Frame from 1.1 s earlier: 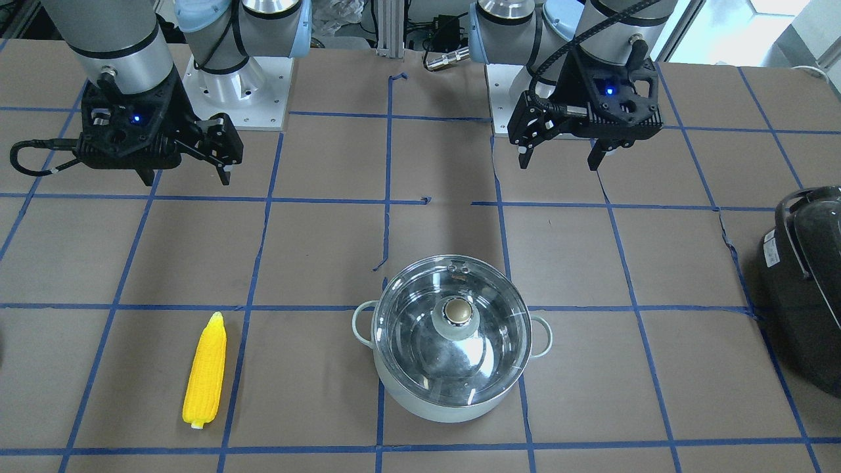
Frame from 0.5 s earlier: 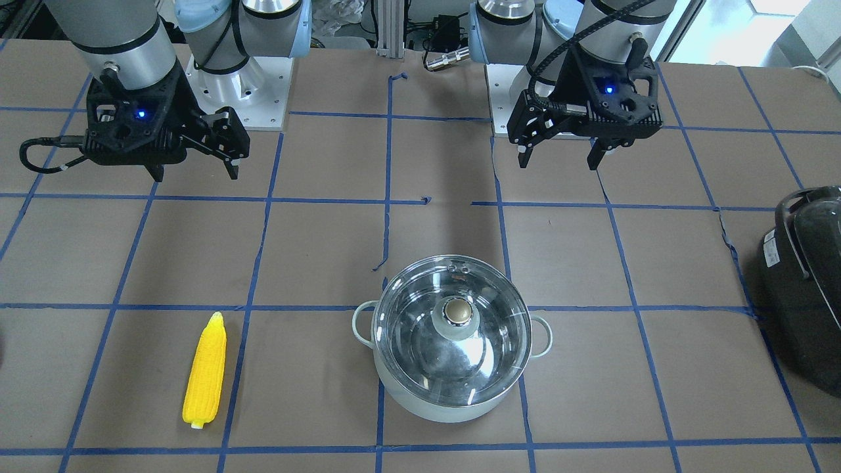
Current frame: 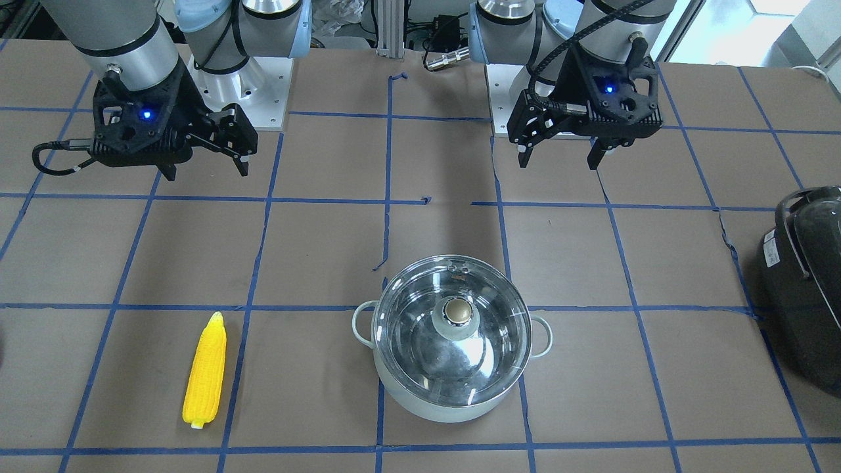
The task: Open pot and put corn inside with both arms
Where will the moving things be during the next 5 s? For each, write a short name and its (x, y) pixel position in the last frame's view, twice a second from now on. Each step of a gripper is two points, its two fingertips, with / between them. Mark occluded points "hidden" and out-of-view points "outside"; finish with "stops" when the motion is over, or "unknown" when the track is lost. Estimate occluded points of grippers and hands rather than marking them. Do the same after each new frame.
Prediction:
yellow corn cob: (205, 369) (205, 369) (205, 369) (205, 369) (205, 369) (205, 369) (205, 369) (205, 369) (205, 369) (209, 369) (227, 370)
glass pot lid with knob: (452, 328) (452, 328) (452, 328) (452, 328) (452, 328) (452, 328) (452, 328) (452, 328) (452, 328) (462, 330) (507, 336)
robot's left gripper: (586, 167)/(524, 165) (586, 167)/(524, 165) (586, 167)/(523, 165) (589, 165)/(525, 164) (587, 165)/(525, 165) (584, 218)/(522, 218) (523, 291)/(461, 295) (494, 310)/(434, 313) (489, 314)/(431, 318) (478, 321)/(439, 323) (476, 320)/(445, 322)
robot's right gripper: (245, 172)/(178, 177) (244, 174)/(177, 178) (244, 175)/(178, 179) (244, 176)/(178, 180) (239, 180)/(172, 183) (219, 263)/(156, 264) (227, 348)/(170, 349) (236, 377)/(183, 378) (237, 376)/(186, 377) (226, 386)/(191, 387) (212, 400)/(186, 399)

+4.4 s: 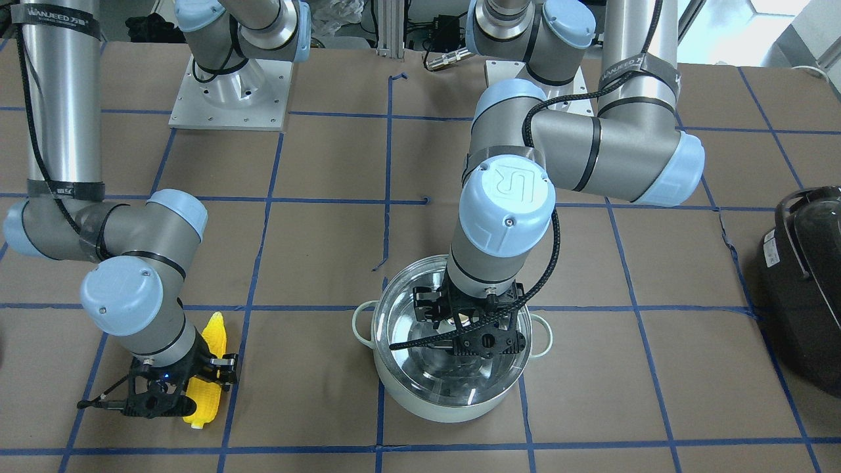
yellow corn cob: (205, 369) (223, 370) (241, 370) (290, 363) (364, 348) (439, 333) (454, 337) stops
glass pot lid with knob: (452, 328) (496, 335) (541, 341) (577, 341) (607, 335) (636, 328) stops
robot's left gripper: (482, 320)/(435, 322) (475, 320)/(444, 322) (521, 329)/(488, 332) (637, 332)/(607, 336) (684, 339)/(657, 339) (665, 326)/(640, 326) (661, 315)/(633, 314) (687, 310)/(637, 307) (692, 266)/(634, 259) (653, 189)/(586, 181) (597, 169)/(531, 165)
robot's right gripper: (230, 384)/(188, 385) (216, 395)/(190, 395) (222, 399)/(194, 397) (326, 367)/(303, 365) (423, 331)/(401, 330) (458, 332)/(435, 333) (483, 340)/(441, 343) (480, 336)/(419, 340) (373, 315)/(307, 308) (260, 233)/(194, 222) (234, 188)/(167, 183)

